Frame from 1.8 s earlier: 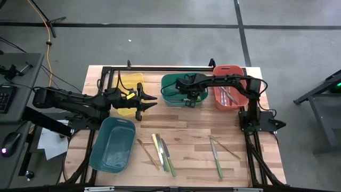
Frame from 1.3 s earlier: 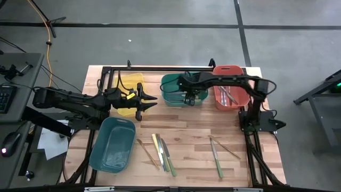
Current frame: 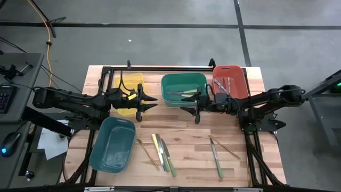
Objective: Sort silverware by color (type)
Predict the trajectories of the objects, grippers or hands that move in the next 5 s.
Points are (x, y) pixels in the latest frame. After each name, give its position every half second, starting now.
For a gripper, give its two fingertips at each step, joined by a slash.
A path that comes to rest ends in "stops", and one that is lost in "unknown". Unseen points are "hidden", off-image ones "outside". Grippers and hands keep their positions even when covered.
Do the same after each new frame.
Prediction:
cream-handled knife: (159, 152) (159, 152) (159, 152) (159, 152) (159, 152) (159, 152) (159, 152) (159, 151) (161, 147) (165, 140) (169, 134)
robot's left gripper: (158, 100)/(158, 104) (158, 100)/(158, 104) (164, 118)/(163, 123) (160, 145)/(155, 151) (161, 147)/(156, 152) (158, 147)/(153, 151) (156, 148)/(151, 152) (155, 146)/(153, 148) (154, 146)/(153, 147) (147, 149)/(147, 150) (163, 131)/(163, 132)

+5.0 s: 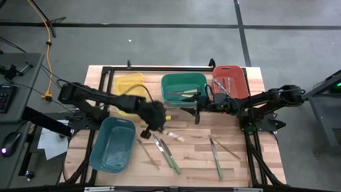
cream-handled knife: (169, 134) (164, 106) (166, 99) (170, 99) (175, 100) (175, 100) (178, 99) (182, 97) (185, 95) (185, 95) (185, 80)
robot's left gripper: (163, 131)/(163, 132) (164, 104)/(163, 105) (166, 100)/(166, 101) (166, 100)/(166, 101) (174, 103)/(174, 104) (173, 102)/(173, 104) (173, 103)/(173, 106) (158, 97)/(158, 102) (154, 97)/(155, 101) stops
robot's right gripper: (180, 108)/(181, 101) (180, 107)/(181, 100) (180, 106)/(181, 99) (180, 106)/(181, 99) (172, 106)/(172, 99) (172, 102)/(172, 101) (174, 101)/(174, 101) (183, 97)/(184, 96) (183, 96)/(184, 95) (183, 96)/(183, 96) (181, 82)/(182, 81)

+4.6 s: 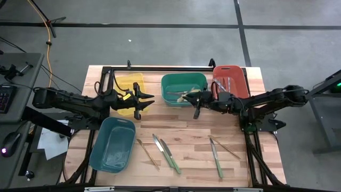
cream-handled knife: (185, 95) (185, 76) (183, 78) (183, 84) (185, 88) (182, 91) (184, 92) stops
robot's left gripper: (154, 97)/(155, 101) (154, 97)/(155, 101) (154, 97)/(155, 101) (148, 93)/(148, 97) stops
robot's right gripper: (183, 96)/(184, 95) (182, 77)/(182, 77) (182, 76)/(182, 75) (184, 86)/(184, 85) (186, 90)/(187, 90) (184, 91)/(185, 90) (183, 92)/(185, 88) (185, 90)/(187, 85) (186, 98)/(188, 93) (180, 100)/(182, 94) (180, 99)/(181, 93)

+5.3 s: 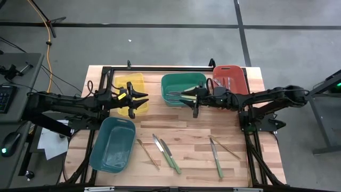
green-handled knife: (216, 158) (216, 158) (216, 158) (216, 158) (216, 158) (216, 158) (216, 158) (216, 158) (216, 158) (214, 156) (207, 148)
robot's left gripper: (148, 95)/(149, 99) (148, 95)/(149, 99) (148, 95)/(149, 99) (148, 95)/(149, 99) (148, 95)/(149, 99) (148, 96)/(149, 99) (161, 103)/(160, 107) (170, 106)/(169, 109) (170, 105)/(169, 109) (170, 105)/(169, 109) (165, 104)/(165, 108)
robot's right gripper: (180, 100)/(181, 94) (180, 100)/(181, 94) (180, 100)/(181, 95) (180, 100)/(181, 95) (179, 107)/(180, 101) (198, 127)/(200, 122) (213, 140)/(217, 136) (220, 160)/(225, 157) (215, 163)/(220, 160) (215, 161)/(217, 160) (207, 150)/(207, 150)

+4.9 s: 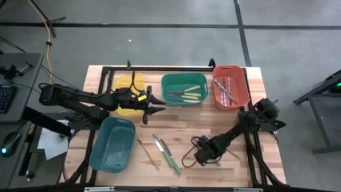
green-handled knife: (210, 150) (196, 139) (194, 138) (195, 138) (195, 138) (195, 138) (195, 138) stops
robot's left gripper: (166, 104)/(166, 108) (163, 103)/(163, 107) (162, 103)/(162, 107) (176, 123)/(175, 124) (184, 127)/(184, 127) (181, 128)/(181, 128) (181, 130)/(181, 130) (181, 130)/(181, 130) (181, 130)/(181, 130) (181, 130)/(181, 130) (180, 127)/(180, 127)
robot's right gripper: (209, 154)/(210, 153) (199, 140)/(199, 140) (199, 137)/(199, 137) (206, 134)/(206, 134) (207, 135)/(207, 135) (207, 135)/(207, 135) (207, 135)/(207, 135) (208, 139)/(209, 136) (210, 146)/(212, 139) (210, 146)/(211, 144) (211, 146)/(212, 144)

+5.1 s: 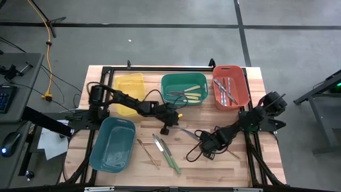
green-handled knife: (198, 138) (198, 139) (196, 138) (195, 136) (182, 126) (163, 108) (161, 94) (158, 99) (157, 100) (154, 100) (147, 94)
robot's left gripper: (178, 125)/(178, 125) (171, 120)/(171, 120) (172, 120)/(172, 120) (171, 127)/(171, 127) (154, 111)/(154, 111) (150, 108)/(150, 108) (150, 96)/(150, 96) (149, 95)/(150, 100) (154, 96)/(155, 104) (157, 97)/(158, 103) (154, 95)/(155, 96)
robot's right gripper: (211, 146)/(212, 144) (211, 145)/(212, 144) (212, 144)/(212, 142) (211, 144)/(211, 142) (201, 136)/(201, 134) (172, 115)/(173, 113) (167, 100)/(167, 98) (161, 103)/(161, 101) (159, 104)/(160, 102) (159, 106)/(159, 104) (160, 106)/(161, 99)

